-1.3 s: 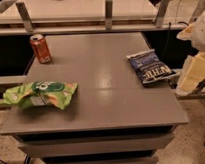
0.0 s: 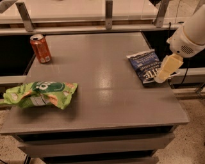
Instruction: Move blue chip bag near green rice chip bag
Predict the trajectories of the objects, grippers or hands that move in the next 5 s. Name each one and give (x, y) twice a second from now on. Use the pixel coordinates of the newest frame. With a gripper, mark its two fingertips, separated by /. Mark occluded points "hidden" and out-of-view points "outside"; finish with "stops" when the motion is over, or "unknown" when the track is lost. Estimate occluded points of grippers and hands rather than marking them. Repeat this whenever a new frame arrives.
blue chip bag: (151, 67) (150, 66) (149, 66) (148, 65) (149, 58) (145, 52) (133, 47) (114, 51) (95, 55) (81, 61) (75, 65)
robot gripper: (158, 81)/(167, 42) (156, 80)/(166, 48) (153, 81)/(162, 56) (152, 79)/(157, 65) (153, 73)/(155, 66) (147, 63)/(149, 57) (135, 56)/(137, 51) (120, 58)/(121, 52) (104, 61)/(105, 54) (92, 67)/(93, 59) (86, 70)/(86, 63)

